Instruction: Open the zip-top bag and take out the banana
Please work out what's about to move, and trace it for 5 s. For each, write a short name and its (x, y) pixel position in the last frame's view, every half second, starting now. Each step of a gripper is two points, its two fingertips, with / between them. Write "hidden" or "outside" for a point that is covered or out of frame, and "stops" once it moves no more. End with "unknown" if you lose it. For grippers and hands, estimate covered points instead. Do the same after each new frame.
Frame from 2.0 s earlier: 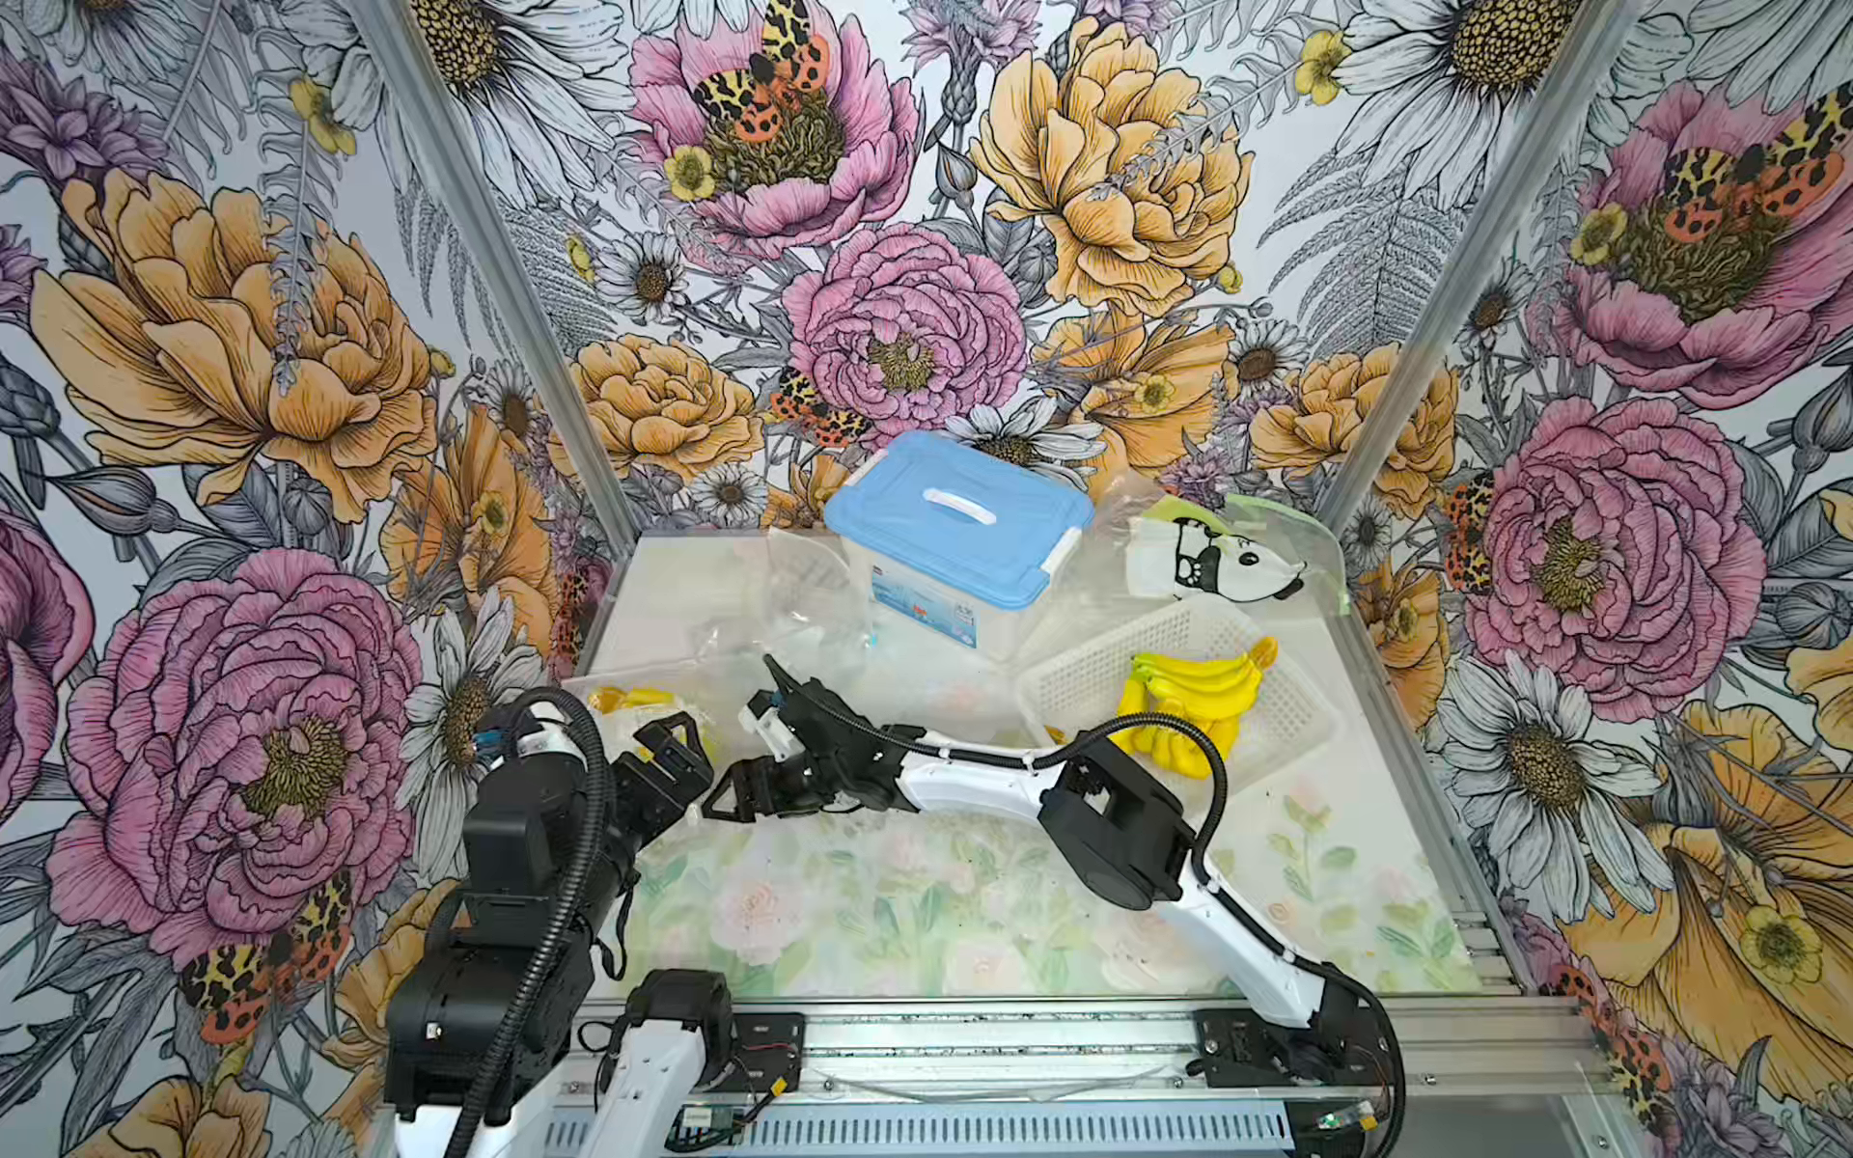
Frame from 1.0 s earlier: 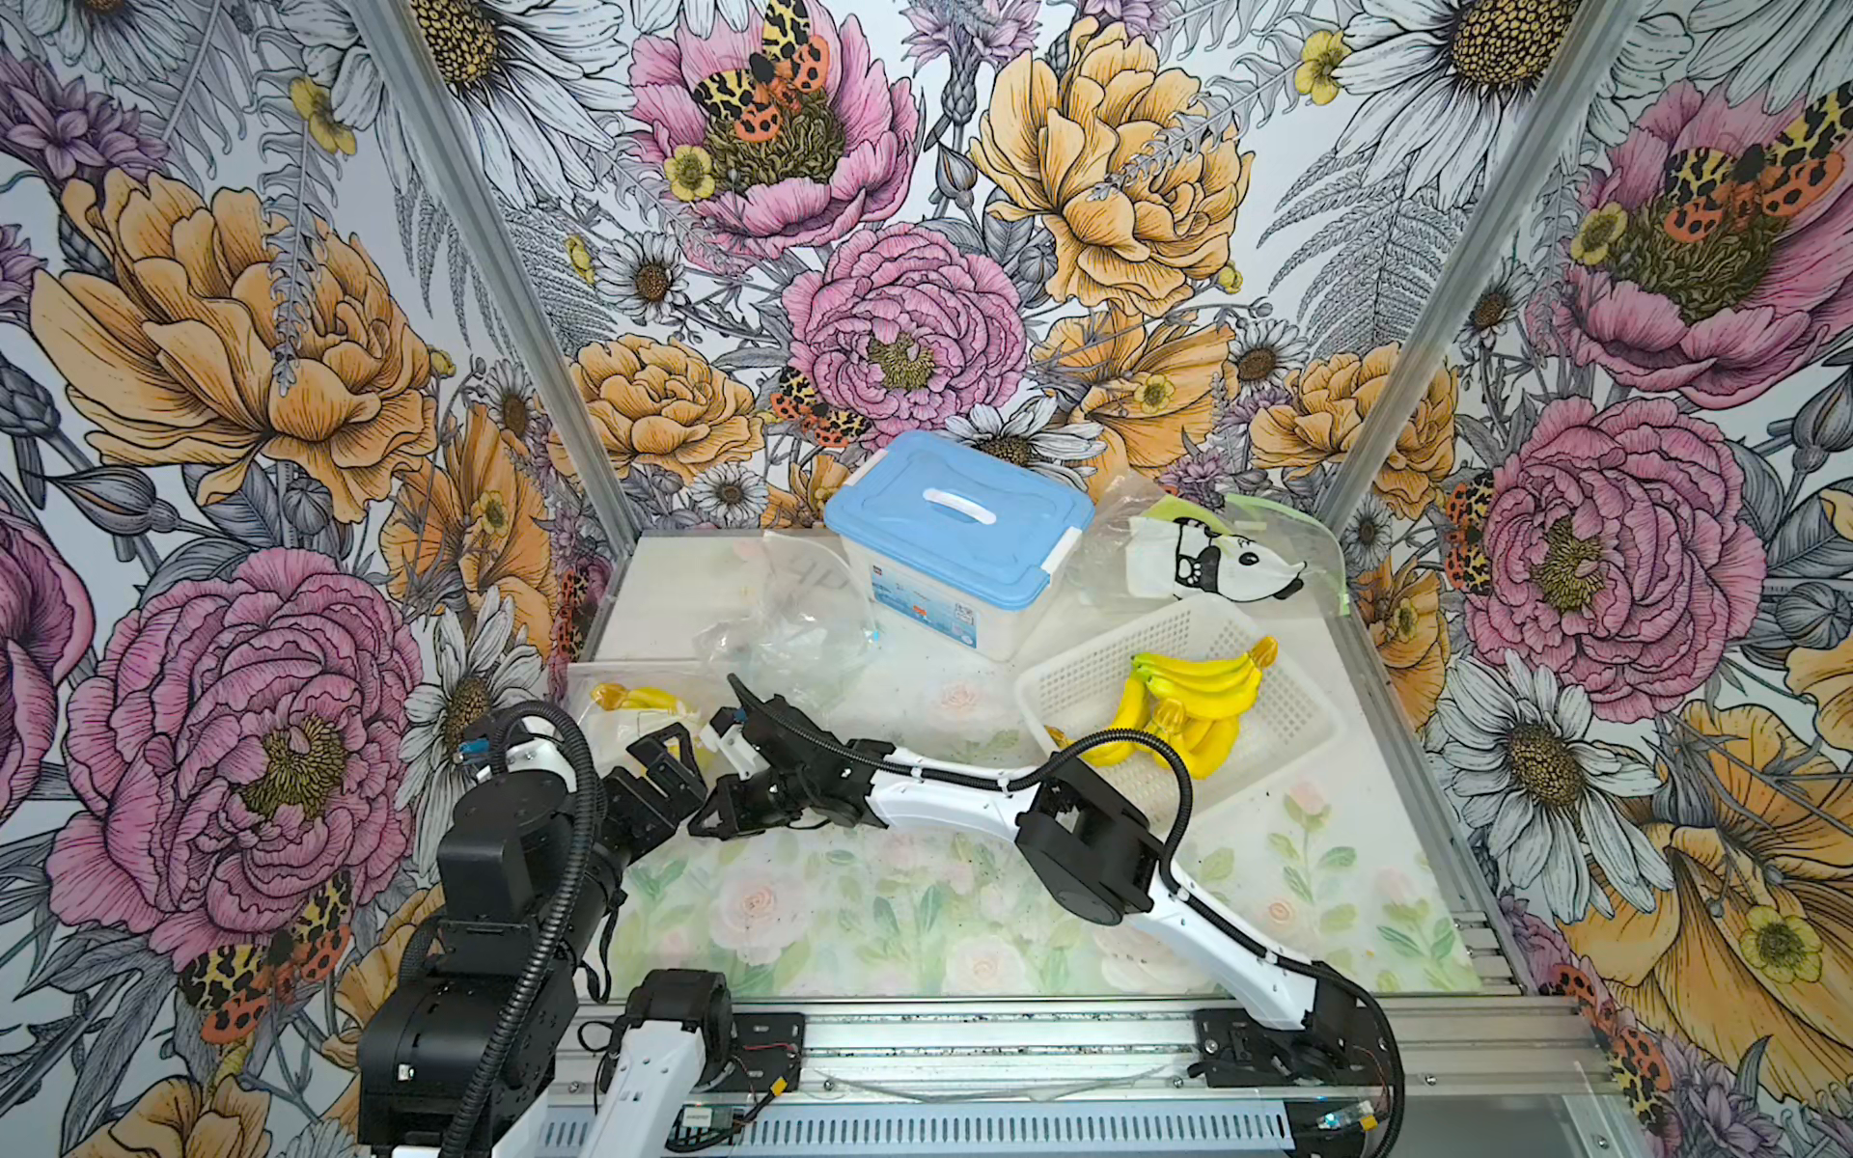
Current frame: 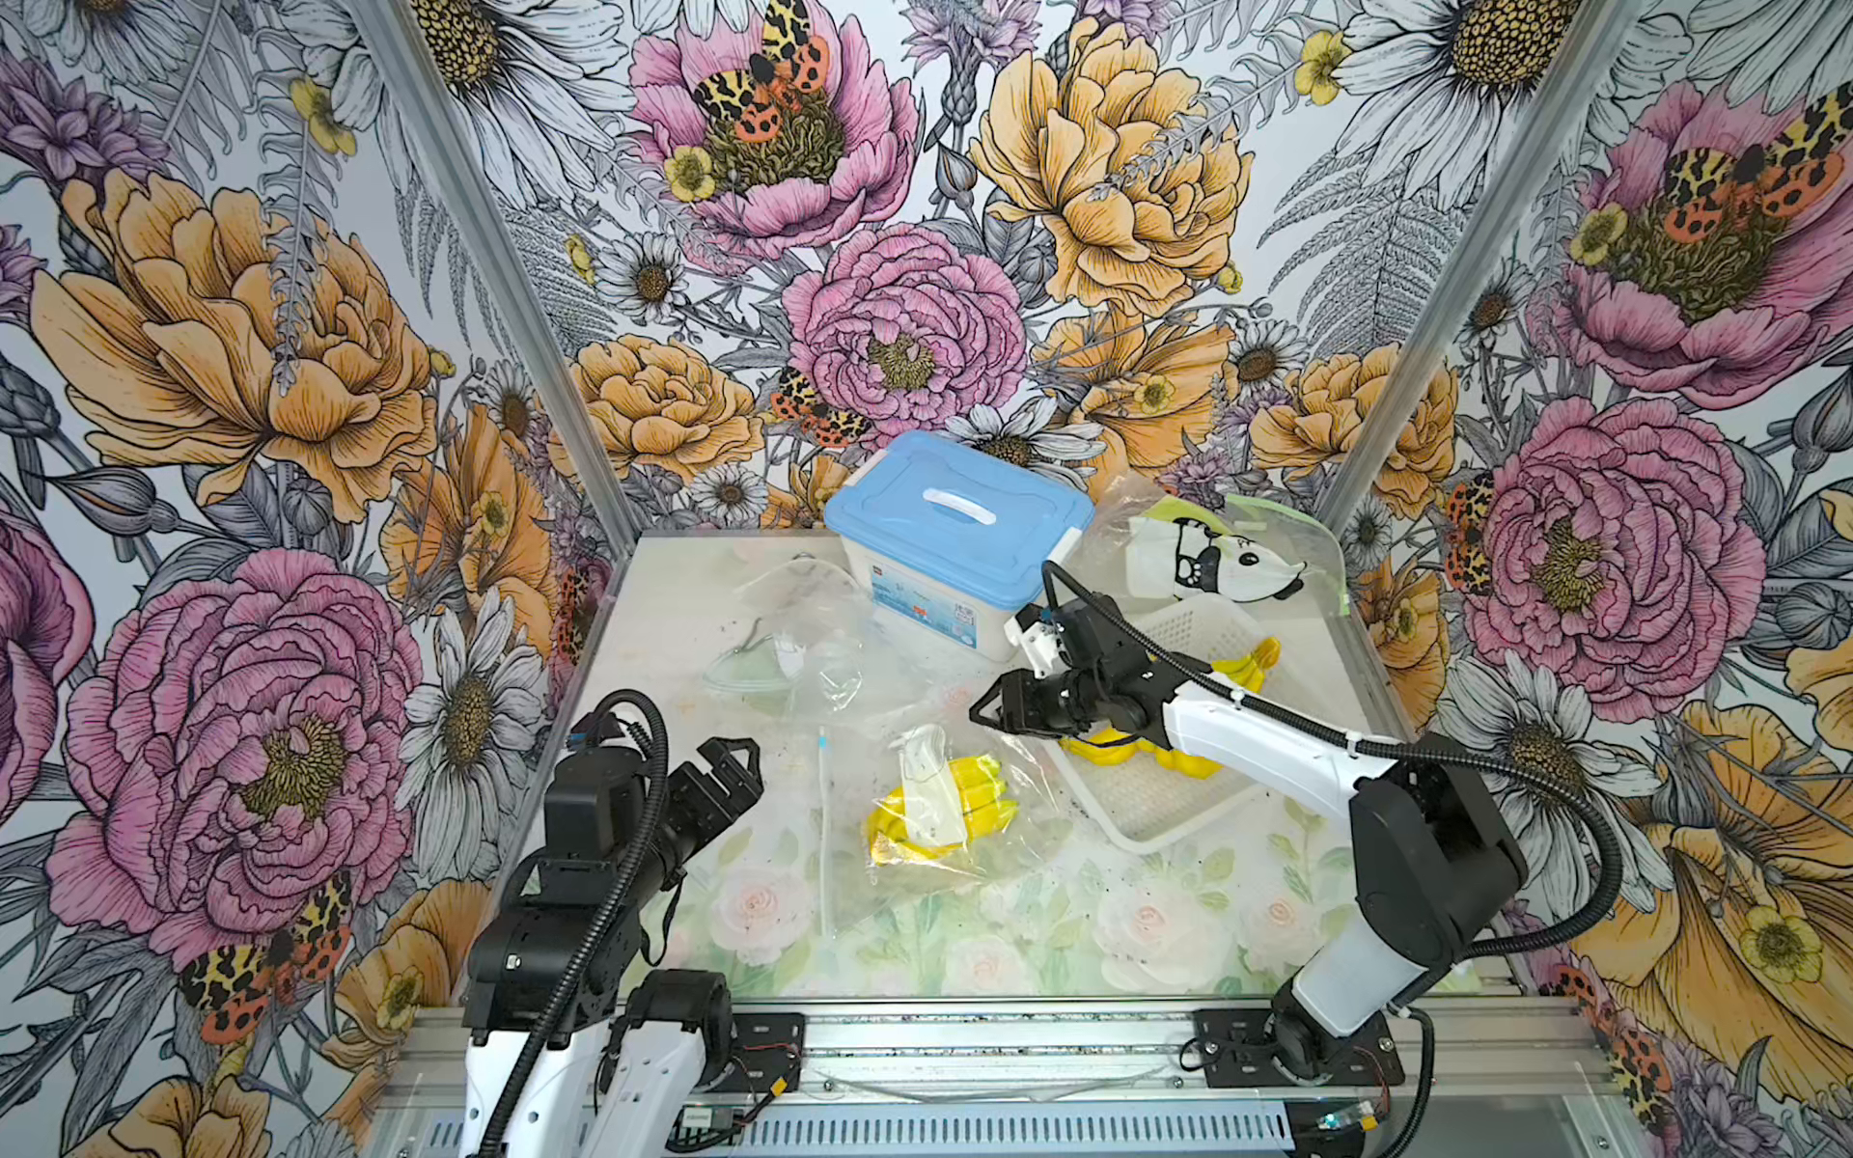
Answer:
clear zip-top bag with blue slider: (938, 808) (935, 814) (935, 816) (935, 816) (935, 816) (935, 816) (935, 816) (938, 814) (930, 809) (920, 788) (916, 764)
robot's left gripper: (693, 798)/(754, 746) (744, 807)/(794, 750) (770, 813)/(814, 753) (782, 835)/(811, 772) (792, 833)/(816, 769) (797, 845)/(817, 780) (814, 840)/(837, 787) (838, 793)/(851, 767) (843, 772)/(843, 772) (830, 726)/(830, 725) (856, 686)/(856, 685)
robot's right gripper: (972, 714)/(994, 718) (957, 709)/(1014, 709) (965, 743)/(1026, 734) (953, 751)/(1010, 743) (936, 741)/(994, 737) (930, 740)/(986, 736) (935, 734)/(990, 733) (943, 734)/(998, 736) (943, 734)/(997, 736) (932, 711)/(985, 714) (926, 694)/(980, 691)

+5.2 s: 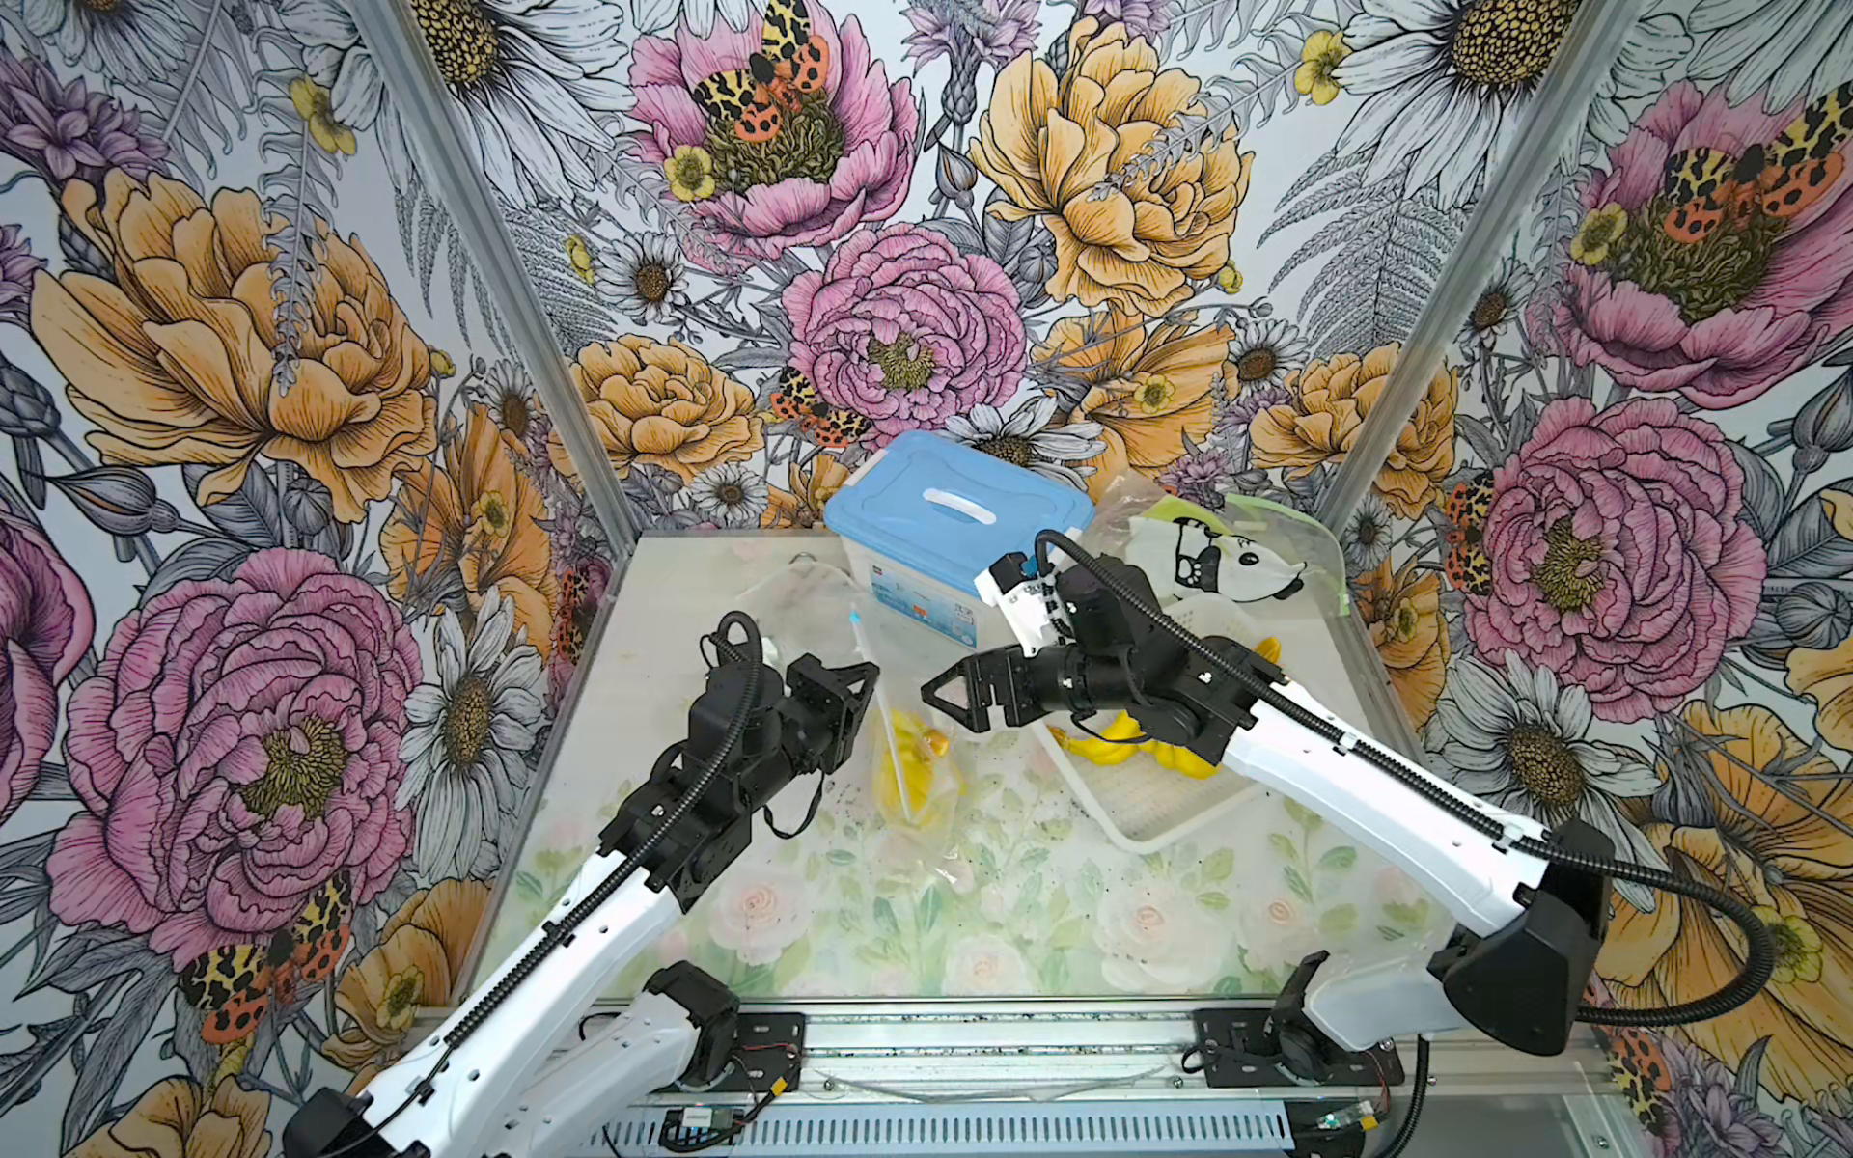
clear zip-top bag with blue slider: (915, 756) (929, 744) (934, 746) (934, 744) (932, 752) (932, 771) (936, 782) (942, 781) stops
yellow banana bunch: (915, 767) (924, 770) (930, 766) (932, 767) (930, 784) (929, 807) stops
robot's left gripper: (874, 669)/(875, 669) (919, 651)/(919, 650) (925, 651)/(925, 650) (849, 637)/(878, 580) (785, 665)/(837, 644) (802, 709)/(853, 722) (838, 724)/(884, 752) (871, 694)/(903, 751) (870, 665)/(899, 720) (877, 686)/(890, 710) (884, 691)/(885, 692)
robot's right gripper: (925, 693)/(981, 675) (923, 755)/(978, 709) (940, 729)/(953, 719) (952, 698)/(954, 697) (963, 677)/(964, 675) (988, 700)/(988, 698) (1030, 738)/(1030, 736) (1043, 735)/(1043, 732) (1044, 736)/(1044, 734) (1050, 729)/(1050, 727) (1033, 735)/(1036, 698)

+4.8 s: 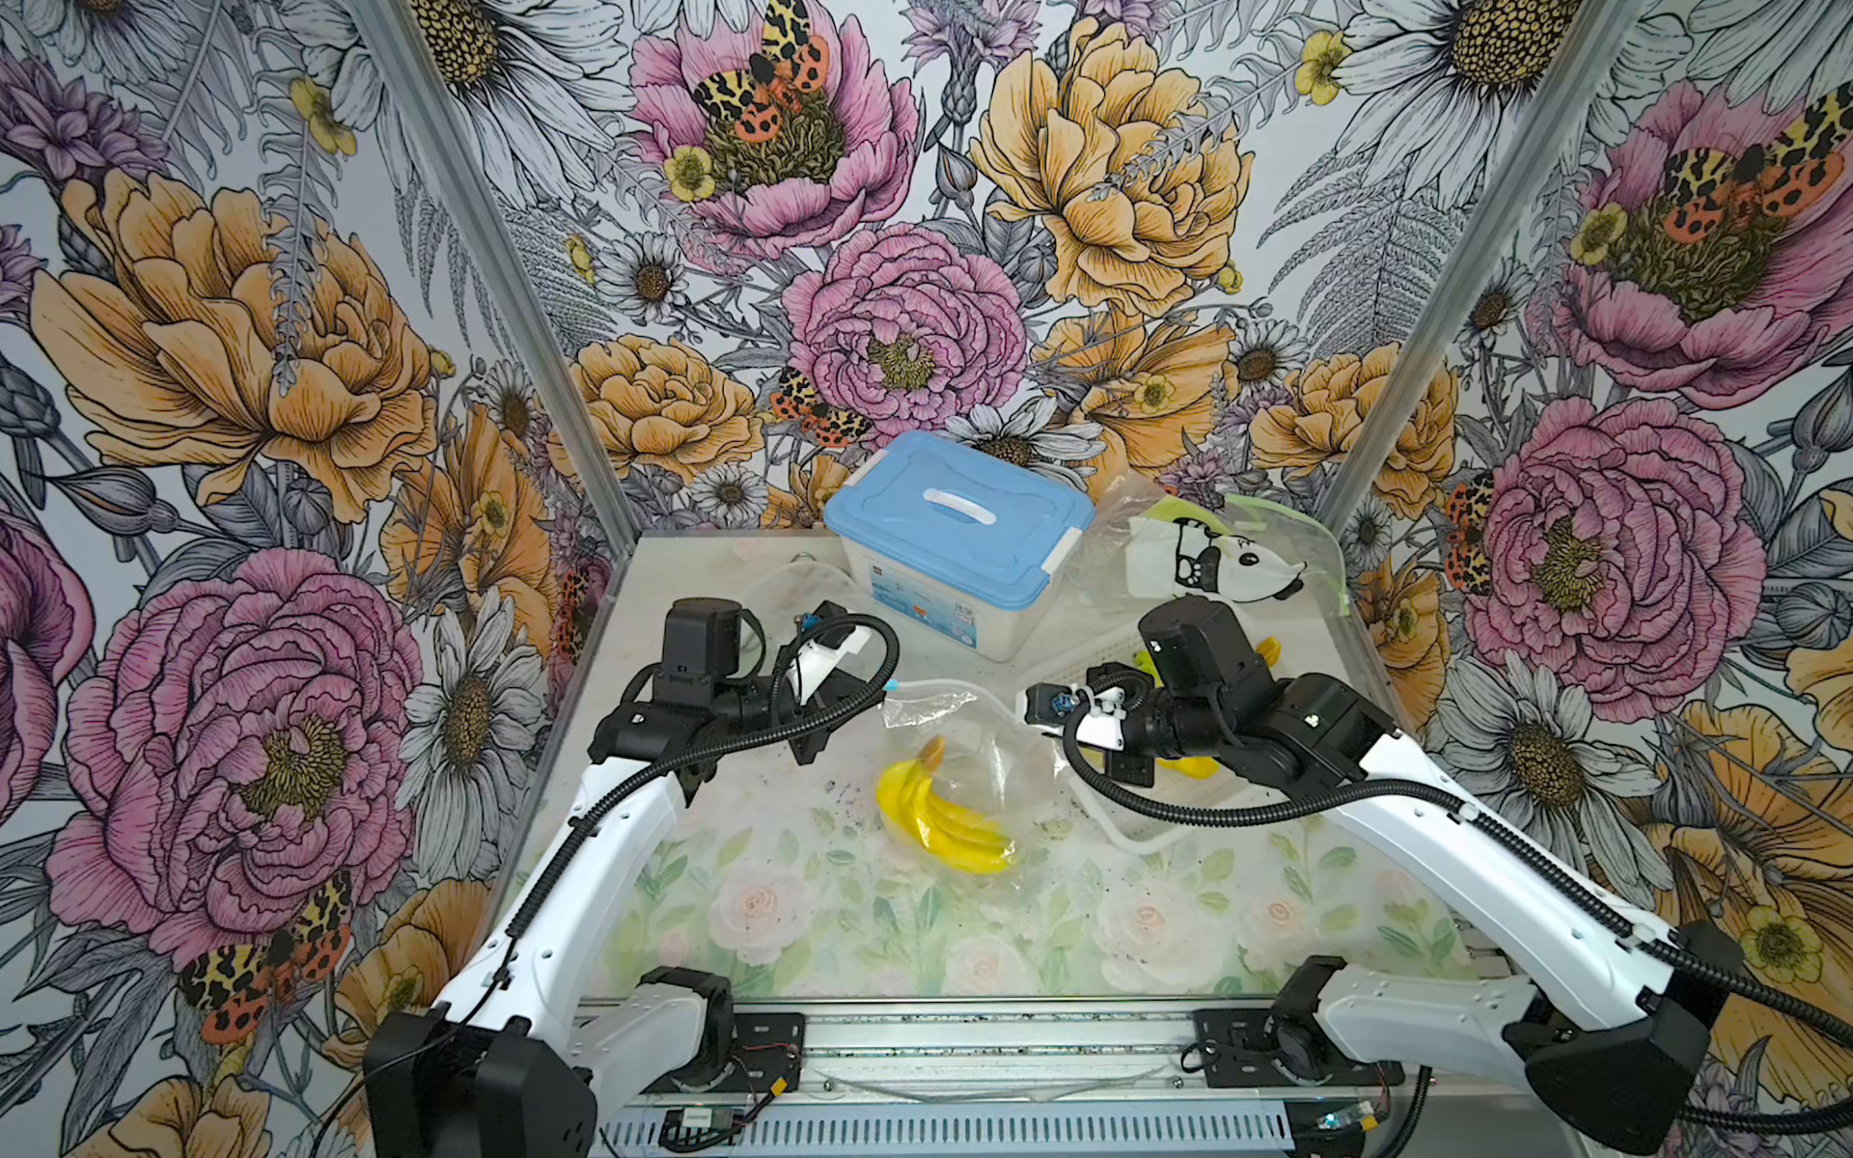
clear zip-top bag with blue slider: (950, 773) (955, 776) (953, 780) (955, 785) (964, 785) (961, 782) (951, 777) (925, 765) (907, 756) stops
yellow banana bunch: (938, 813) (943, 808) (942, 809) (945, 813) (953, 813) (948, 812) (935, 808) (904, 795) (884, 790) stops
robot's left gripper: (883, 694)/(883, 695) (915, 689)/(916, 689) (913, 702)/(914, 703) (900, 686)/(921, 723) (909, 686)/(925, 718) (924, 688)/(927, 697) (916, 689)/(917, 690) (879, 675)/(879, 676) (818, 653)/(819, 654) (826, 648)/(827, 648) (812, 637)/(855, 665)
robot's right gripper: (1045, 731)/(1046, 729) (951, 704)/(952, 664) (913, 695)/(913, 684) (919, 699)/(919, 692) (930, 698)/(930, 690) (929, 698)/(929, 690) (936, 690)/(937, 682) (972, 697)/(973, 689) (1032, 741)/(1033, 734) (1036, 760)/(1038, 753) (999, 790)/(1000, 783)

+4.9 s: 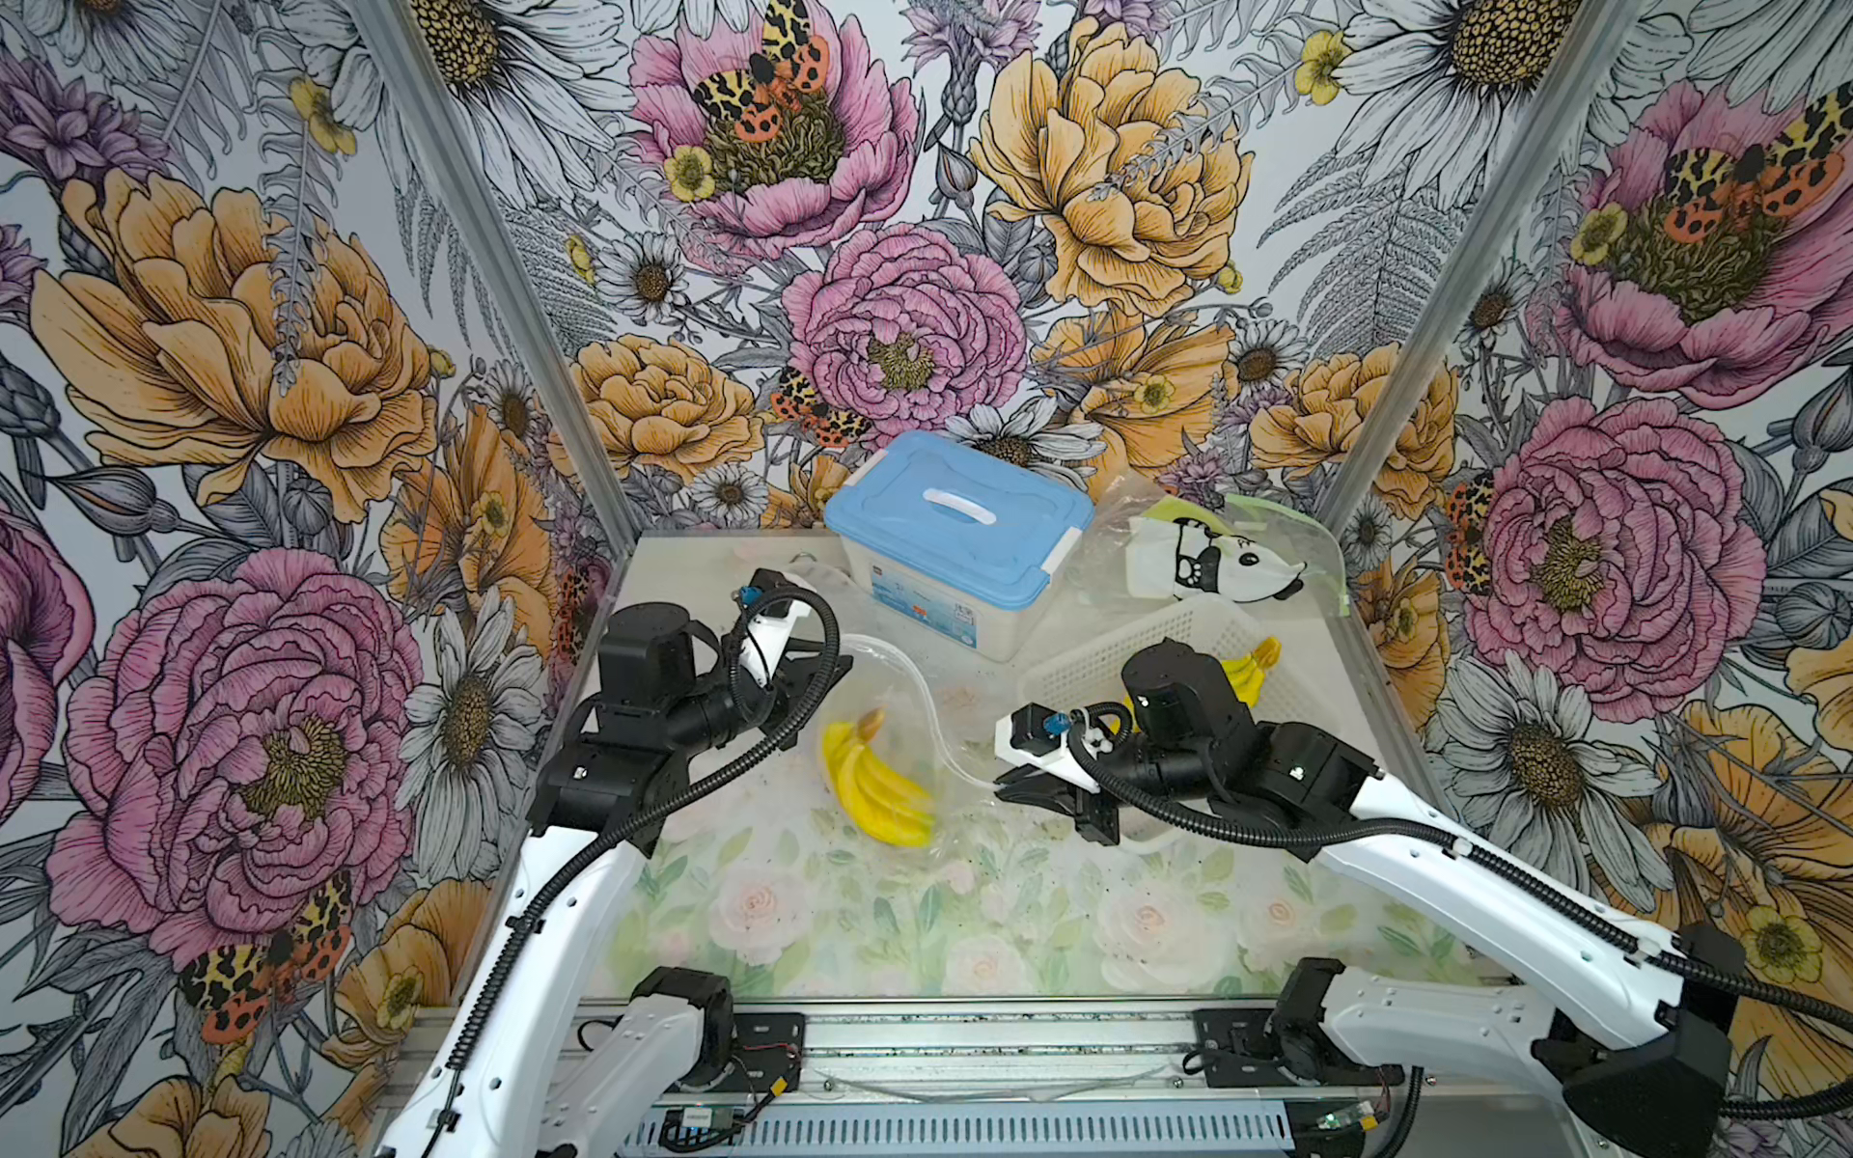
robot's left gripper: (836, 650)/(850, 662) (822, 655)/(871, 657) (811, 735)/(845, 700) (827, 719)/(858, 682) (835, 714)/(860, 684) (849, 710)/(866, 690) (887, 690)/(888, 689) (905, 688)/(906, 687) (894, 697)/(895, 697) stops
robot's right gripper: (999, 792)/(1000, 784) (980, 793)/(981, 786) (976, 786)/(977, 778) (976, 785)/(977, 778) (976, 785)/(977, 778) (970, 797)/(970, 789) (951, 747)/(955, 731) (904, 724)/(905, 722) (906, 710)/(907, 709) (874, 725)/(875, 724) (869, 768)/(870, 768)

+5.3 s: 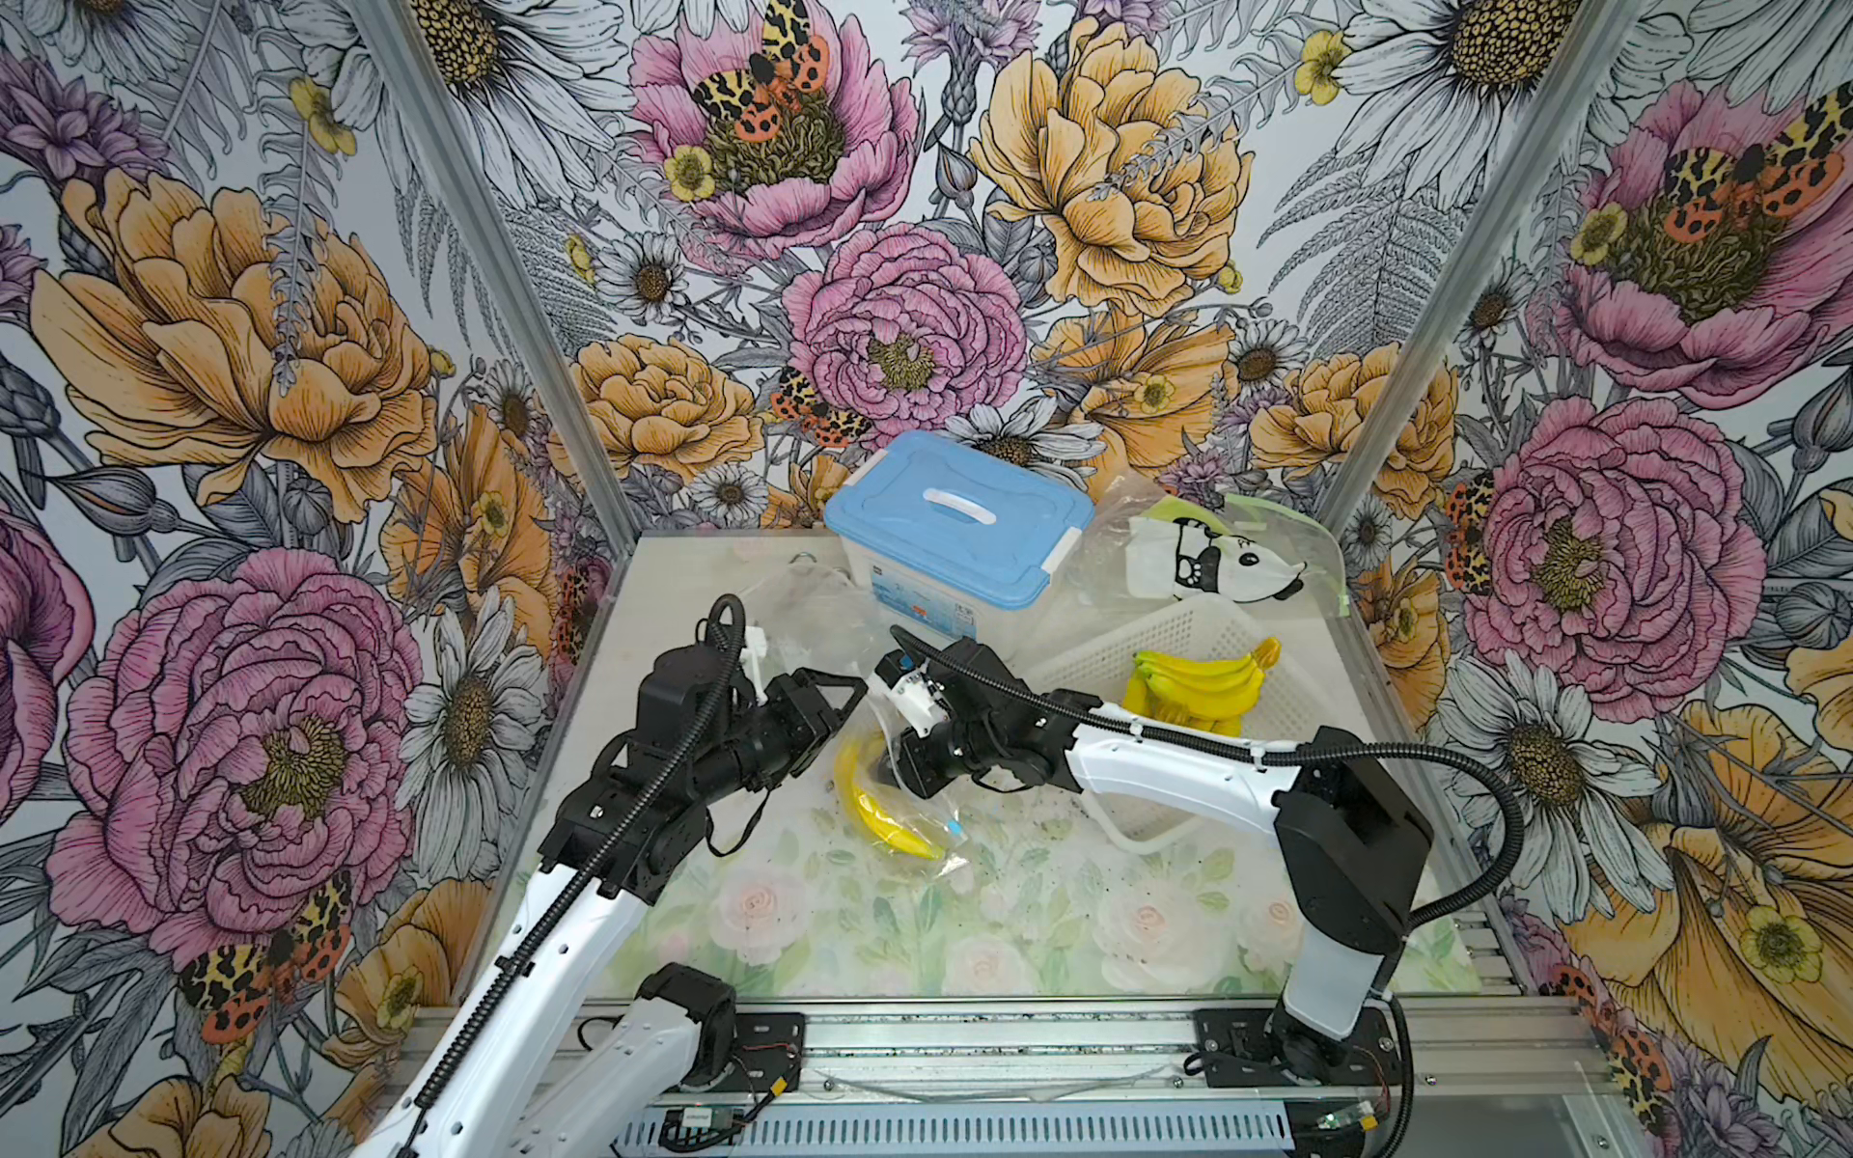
clear zip-top bag with blue slider: (898, 785) (896, 777) (895, 770) (890, 768) (885, 765) (876, 764) (863, 764) (851, 764) (857, 771) (872, 794) (861, 805)
yellow banana bunch: (886, 799) (887, 793) (889, 787) (880, 784) (872, 780) (857, 781) (839, 784) (820, 787) (823, 803) (851, 835) (838, 850)
robot's left gripper: (842, 713)/(864, 686) (808, 784)/(824, 762) (831, 752)/(843, 734) (832, 731)/(853, 696) (867, 726)/(868, 725) (859, 697)/(859, 696) (847, 735)/(848, 735) (842, 711)/(843, 710) (843, 732)/(844, 731) (870, 752)/(870, 751) (842, 758)/(843, 756)
robot's right gripper: (872, 771)/(878, 767) (876, 747)/(897, 741) (874, 741)/(900, 739) (881, 744)/(906, 742) (885, 752)/(911, 751) (876, 754)/(906, 752) (853, 762)/(878, 763) (842, 761)/(867, 765) (845, 739)/(863, 745) (842, 750)/(864, 760) (818, 772)/(844, 783)

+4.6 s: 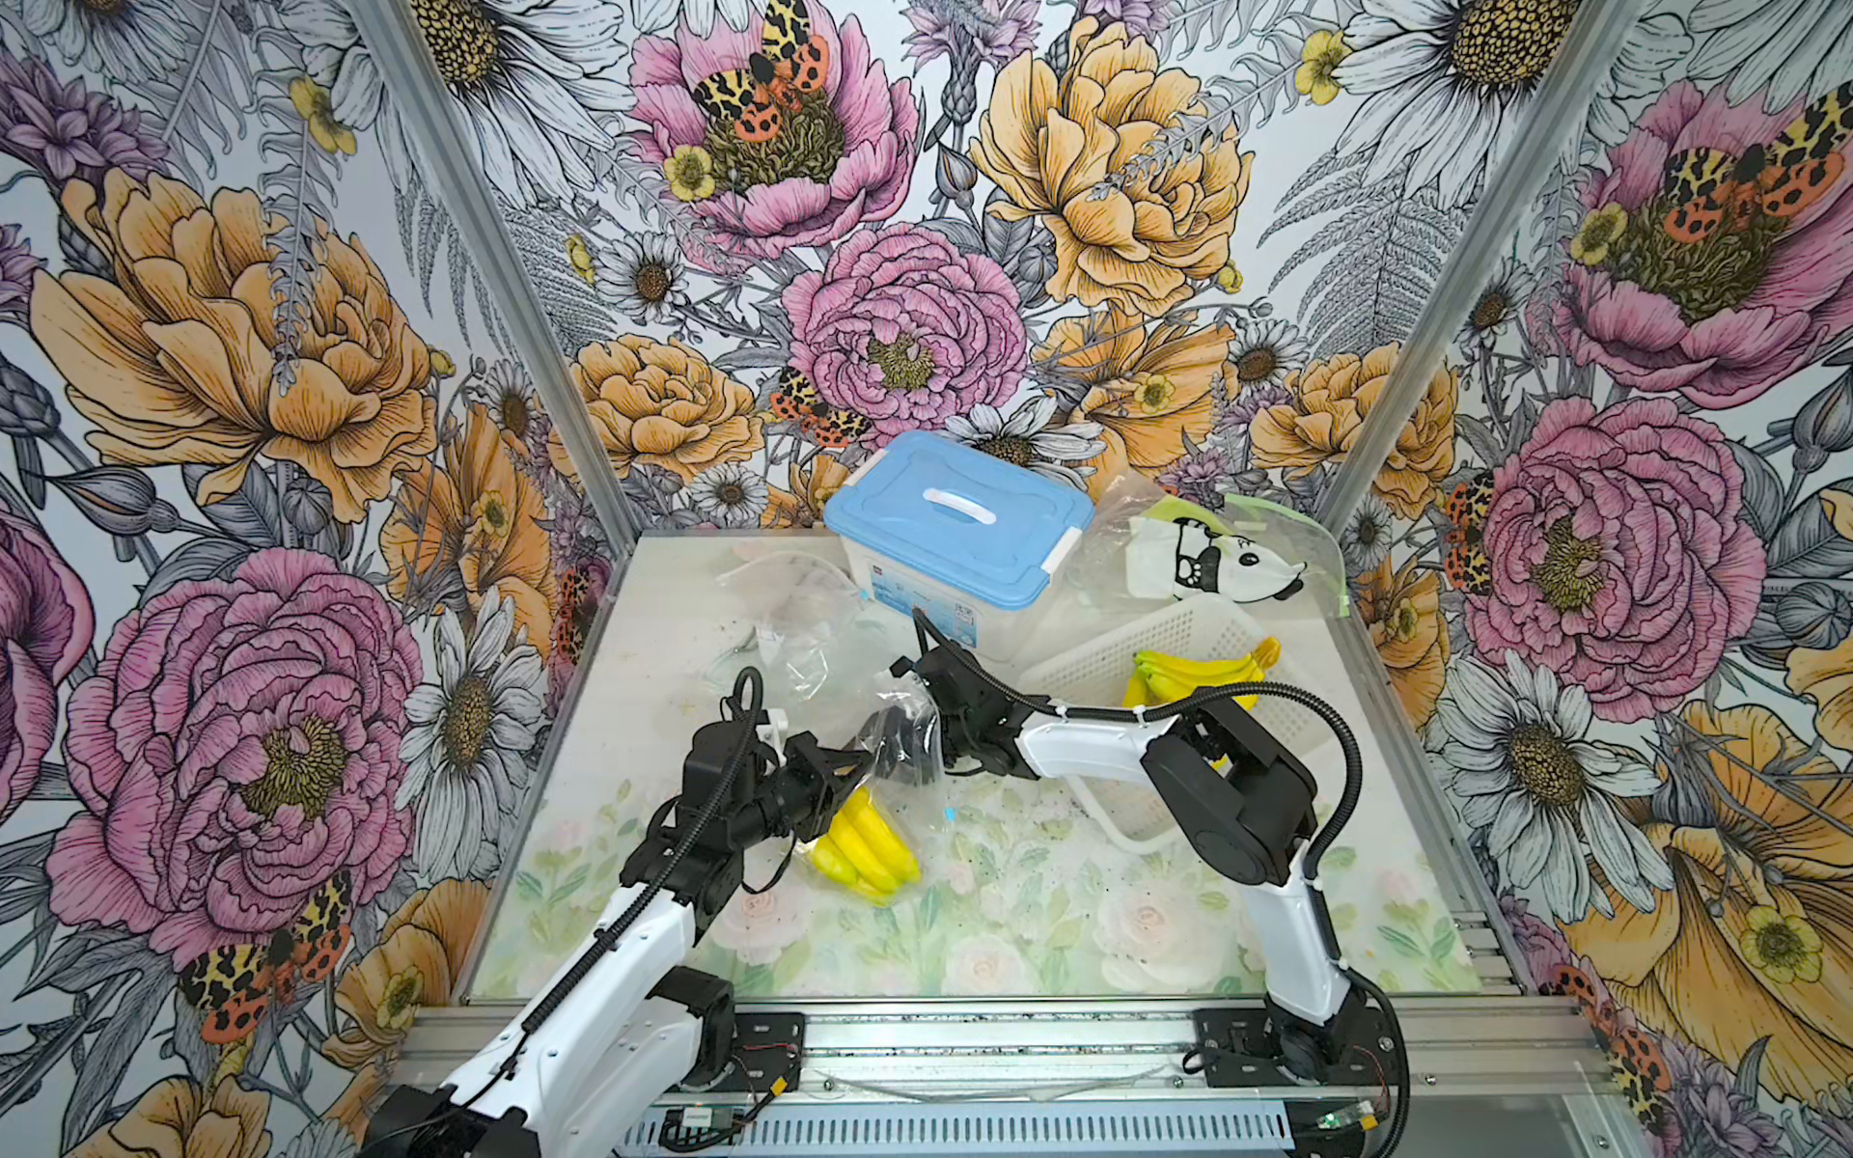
yellow banana bunch: (857, 842) (833, 851) (819, 857) (822, 854) (825, 860) (836, 867) (845, 880) (848, 880) (851, 868) (859, 860) (866, 854)
robot's left gripper: (871, 758)/(872, 757) (822, 773)/(828, 747) (762, 849)/(765, 822) (770, 852)/(773, 833) (774, 833)/(776, 817) (796, 816)/(799, 803) (795, 782)/(797, 770) (825, 775)/(827, 764) (809, 780)/(810, 769) (813, 822)/(813, 810) (802, 814)/(801, 801)
robot's right gripper: (838, 759)/(862, 769) (816, 777)/(842, 788) (817, 790)/(844, 800) (792, 795)/(819, 805) (794, 801)/(821, 811) (800, 804)/(829, 813) (814, 823)/(843, 829) (813, 834)/(841, 837) (819, 788)/(854, 796) (831, 780)/(860, 788) (828, 778)/(839, 781)

